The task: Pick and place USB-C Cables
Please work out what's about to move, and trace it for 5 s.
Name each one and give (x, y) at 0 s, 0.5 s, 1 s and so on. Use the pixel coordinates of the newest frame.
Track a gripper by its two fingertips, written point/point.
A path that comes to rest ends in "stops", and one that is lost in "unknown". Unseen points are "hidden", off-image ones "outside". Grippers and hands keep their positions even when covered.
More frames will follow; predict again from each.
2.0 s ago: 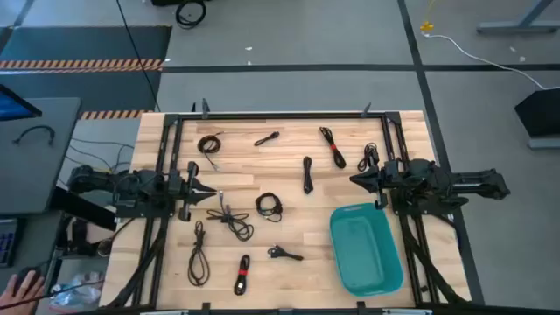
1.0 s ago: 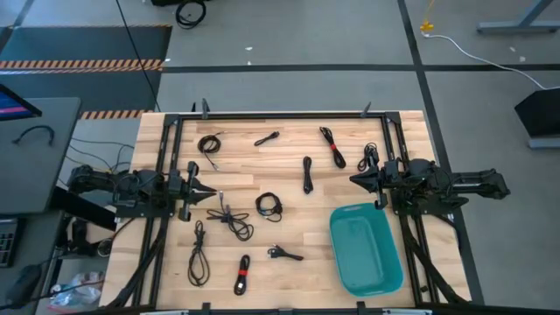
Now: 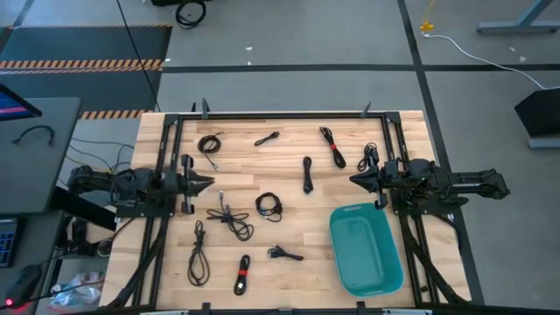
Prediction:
robot's left gripper: (215, 179)/(215, 181) (206, 153)/(206, 153) (202, 149)/(202, 149) (203, 149)/(203, 150) (203, 155)/(203, 157) (200, 155)/(200, 157) (215, 150)/(215, 153) (220, 146)/(221, 149) (226, 139)/(226, 142) stops
robot's right gripper: (349, 178)/(349, 177) (350, 177)/(350, 176) (363, 166)/(362, 165) (366, 162)/(365, 161) (381, 155)/(380, 154) (385, 144)/(384, 142) (372, 133)/(373, 132) (369, 147)/(375, 145) (369, 153)/(378, 152) (367, 145)/(377, 142) (366, 153)/(375, 149)

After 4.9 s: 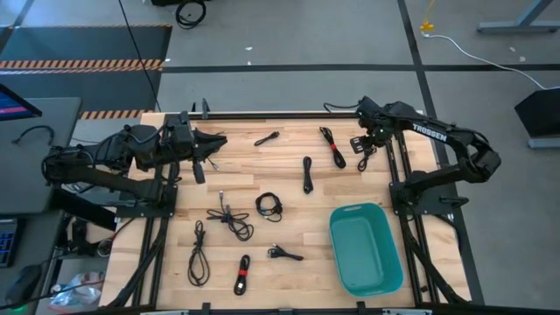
black figure-eight looped cable: (368, 157) (368, 157) (368, 157) (368, 157) (368, 157) (368, 157) (365, 155) (362, 152) (360, 150) stops
robot's right gripper: (365, 149)/(374, 146) (369, 151)/(378, 149) (365, 148)/(375, 147) (358, 154)/(367, 153) (354, 159)/(364, 158) (360, 171)/(372, 171) (351, 165)/(362, 165) (348, 162)/(359, 163) (339, 158)/(348, 159) (333, 141)/(343, 140) (358, 140)/(369, 137)

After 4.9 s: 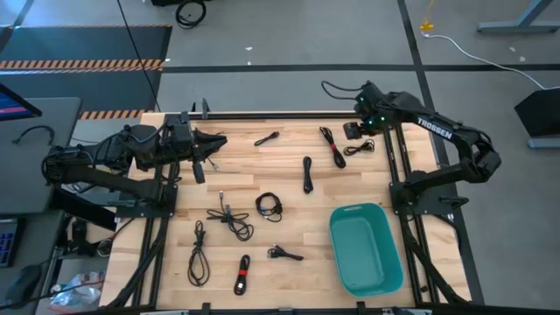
black figure-eight looped cable: (359, 149) (359, 149) (359, 149) (359, 149) (359, 149) (357, 148) (354, 147) (354, 147) (354, 147) (354, 147) (349, 134)
robot's right gripper: (352, 137)/(363, 135) (366, 148)/(378, 146) (369, 150)/(381, 148) (368, 152)/(380, 152) (366, 148)/(377, 147) (367, 146)/(373, 147) (370, 147)/(370, 147) (365, 146)/(372, 147) (364, 142)/(373, 144) (366, 142)/(371, 143) (369, 144)/(369, 144)

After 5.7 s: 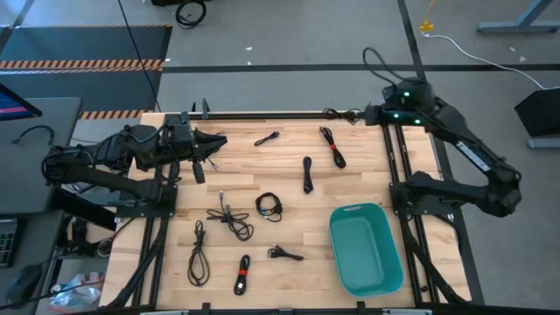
black figure-eight looped cable: (342, 116) (343, 156) (346, 206) (348, 228) stops
robot's right gripper: (359, 115)/(359, 115) (361, 145)/(361, 145) (359, 199)/(359, 199) (372, 218)/(372, 218) (369, 223)/(369, 223) (366, 222)/(366, 222) (365, 222)/(365, 222) (361, 222)/(365, 221) (348, 222)/(354, 219) (332, 184)/(339, 179) (307, 173)/(313, 168)

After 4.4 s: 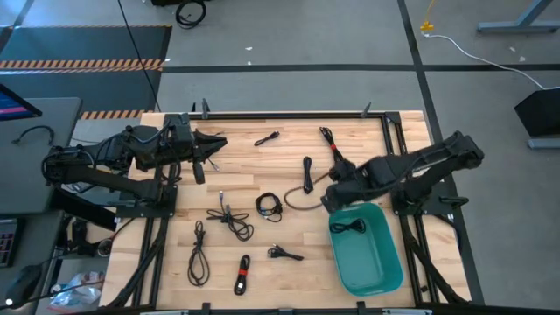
black tightly bundled cable: (307, 175) (307, 175) (307, 175) (307, 175) (307, 175) (307, 175) (305, 171) hidden (311, 168) (332, 199) (354, 230)
robot's right gripper: (334, 191)/(341, 187) (309, 174)/(315, 169) (303, 188)/(311, 181) (302, 191)/(312, 182) (302, 187)/(311, 179) (303, 192)/(310, 187) (305, 188)/(307, 185) (304, 176)/(307, 173) (328, 184)/(329, 180) (358, 213)/(359, 210) (383, 249)/(384, 245)

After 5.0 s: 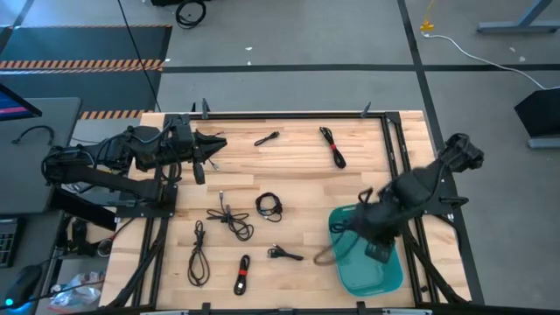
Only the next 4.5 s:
black figure-eight looped cable: (347, 227) (347, 227) (347, 227) (347, 227) (346, 225) (344, 220) (344, 215) stops
black tightly bundled cable: (354, 230) (354, 235) (355, 240) (354, 243) (351, 240) (348, 237) (347, 233) (347, 232) (345, 232) (342, 233)
teal plastic bin: (366, 249) (366, 249) (366, 249) (366, 249) (365, 247) (361, 241) (358, 235) (358, 234) (356, 233) (353, 232)
robot's right gripper: (383, 249)/(384, 245) (386, 253)/(386, 249) (376, 250)/(375, 246) (379, 251)/(378, 247) (368, 244)/(367, 241) (364, 243)/(363, 239) (363, 238)/(362, 235) (364, 240)/(362, 235) (363, 239)/(362, 235) (358, 239)/(357, 232)

